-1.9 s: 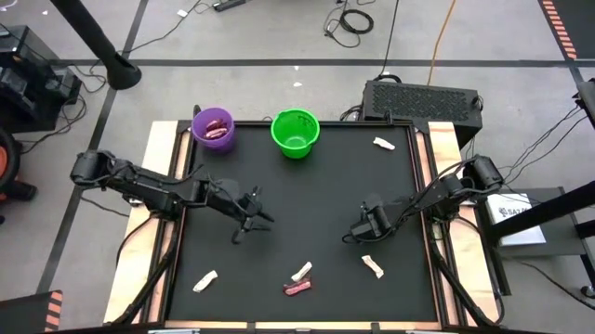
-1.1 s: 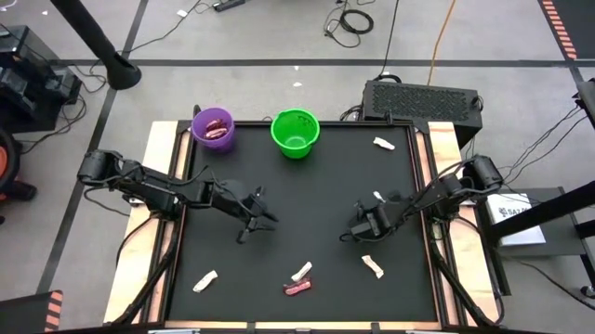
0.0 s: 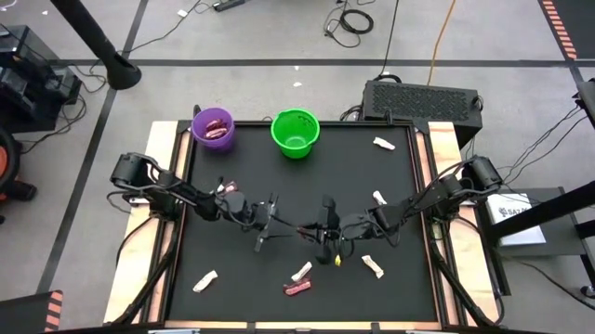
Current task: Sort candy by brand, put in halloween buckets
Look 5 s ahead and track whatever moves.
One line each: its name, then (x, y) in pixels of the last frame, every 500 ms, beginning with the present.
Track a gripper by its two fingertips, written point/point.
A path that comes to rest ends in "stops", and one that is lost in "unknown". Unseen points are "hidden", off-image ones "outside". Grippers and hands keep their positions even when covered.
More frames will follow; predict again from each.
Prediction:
pink wrapped candy bar: (305, 231) (304, 230) (304, 229) (304, 229) (304, 228) (284, 205) (251, 169) (218, 133) hidden hidden hidden
left gripper: (293, 236)/(297, 226) (294, 234)/(298, 225) (296, 232)/(299, 224) (299, 230)/(301, 225) (302, 226)/(303, 223) (284, 203)/(284, 200) (253, 169)/(251, 164) (221, 135)/(218, 129) (224, 135)/(219, 126) (225, 140)/(218, 129) (239, 203)/(241, 194)
right gripper: (301, 234)/(301, 227) (300, 232)/(300, 226) (298, 231)/(299, 225) (298, 231)/(299, 225) (298, 232)/(299, 221) (297, 232)/(299, 218) stops

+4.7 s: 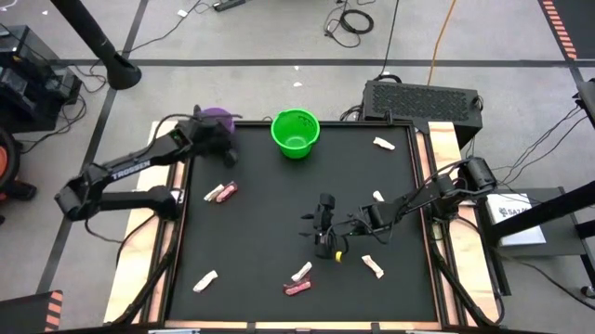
left gripper: (226, 146)/(220, 135) (248, 242)/(254, 234) (265, 286)/(273, 280) (276, 290)/(284, 283) (280, 291)/(289, 282) (283, 294)/(291, 284) (287, 298)/(294, 288) (288, 297)/(296, 286) (290, 297)/(297, 285) stops
right gripper: (298, 234)/(300, 217) (298, 233)/(300, 216) (298, 235)/(300, 218) (300, 241)/(302, 225) (301, 247)/(302, 230) stops

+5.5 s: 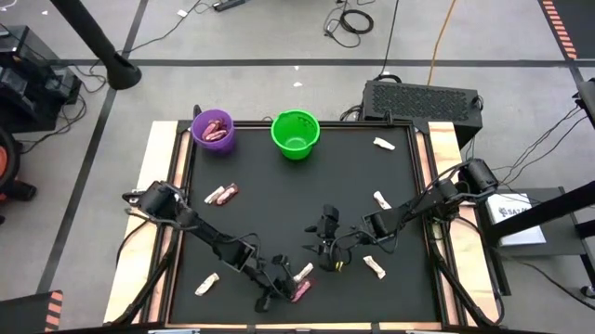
pink wrapped candy bar: (301, 290) (271, 219) hidden hidden hidden hidden (204, 133) stops
pink wrapped candy bar: (227, 195) hidden (227, 195) (227, 195) (227, 195) (227, 195) hidden (227, 195) (226, 195) (227, 190) (226, 169)
left gripper: (297, 294)/(301, 288) (270, 225)/(269, 218) (230, 157)/(226, 151) (211, 133)/(205, 127) (215, 142)/(206, 134) (222, 164)/(216, 153) (230, 196)/(227, 184) (230, 199)/(227, 188) (229, 198)/(226, 189) (229, 192)/(226, 186) (229, 170)/(226, 164)

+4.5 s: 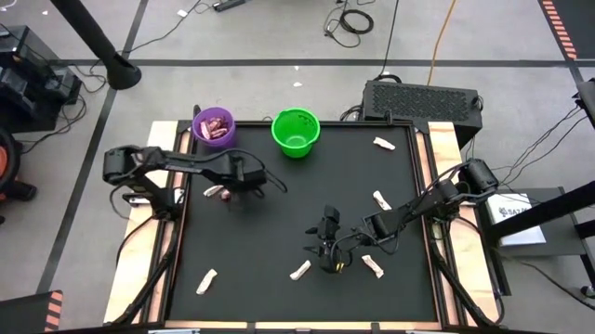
pink wrapped candy bar: (227, 190) (226, 169) hidden (217, 129) stops
left gripper: (229, 192)/(226, 186) (229, 170)/(226, 164) (224, 139)/(221, 134) (220, 129)/(214, 124) (224, 131)/(214, 122) (231, 142)/(223, 133) (256, 198)/(256, 188) (259, 240)/(265, 230) (264, 223)/(267, 214) (263, 211)/(264, 202) (251, 194)/(250, 184)
right gripper: (303, 248)/(305, 232) (302, 247)/(304, 230) (301, 245)/(304, 229) (301, 245)/(304, 229) (302, 242)/(305, 226) (312, 227)/(315, 212) (344, 206)/(344, 193) (371, 207)/(368, 195) (379, 205)/(376, 195) (374, 196)/(372, 191) (343, 161)/(343, 156)

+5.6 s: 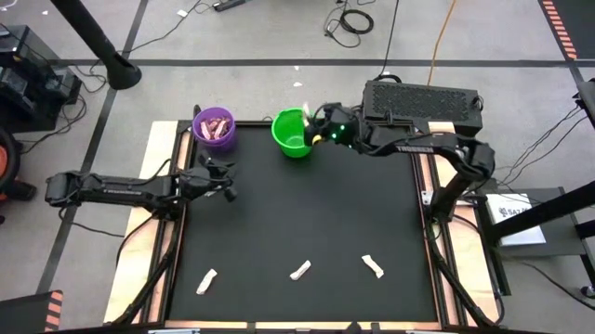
white wrapped candy: (306, 113) (305, 122) (302, 142) (302, 142) (302, 142) (302, 142) (302, 142) hidden hidden (302, 142) (302, 142)
white wrapped candy: hidden hidden (384, 144) hidden (384, 144) (383, 142) (382, 141) (299, 133) hidden (300, 141) (300, 141)
left gripper: (235, 173)/(233, 163) (237, 178)/(234, 168) (240, 182)/(236, 173) (244, 179)/(241, 172) stops
right gripper: (305, 120)/(308, 115) (313, 123)/(316, 116) (333, 128)/(337, 117) (372, 145)/(376, 134) (379, 148)/(383, 137) (379, 145)/(382, 138) (366, 139)/(368, 134) (315, 133)/(318, 128) (298, 132)/(303, 124) (306, 144)/(311, 131) (327, 223)/(327, 210)

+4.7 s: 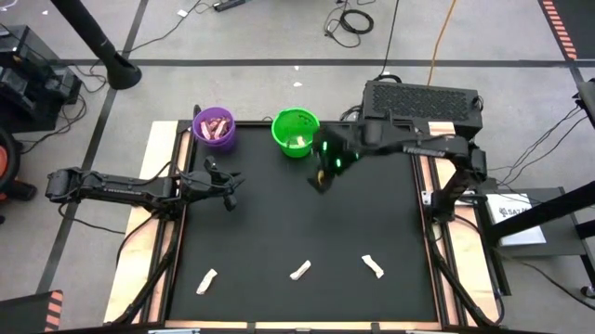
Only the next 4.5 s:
white wrapped candy: (373, 266) (373, 266) (373, 266) hidden hidden hidden (299, 178) hidden hidden hidden
right gripper: (311, 153)/(315, 139) (338, 270)/(335, 257) (370, 281)/(363, 271) (373, 275)/(367, 266) (374, 271)/(369, 264) (365, 265)/(362, 259) (324, 215)/(325, 211) (294, 174)/(298, 168) (284, 157)/(288, 148) (269, 164)/(272, 151)

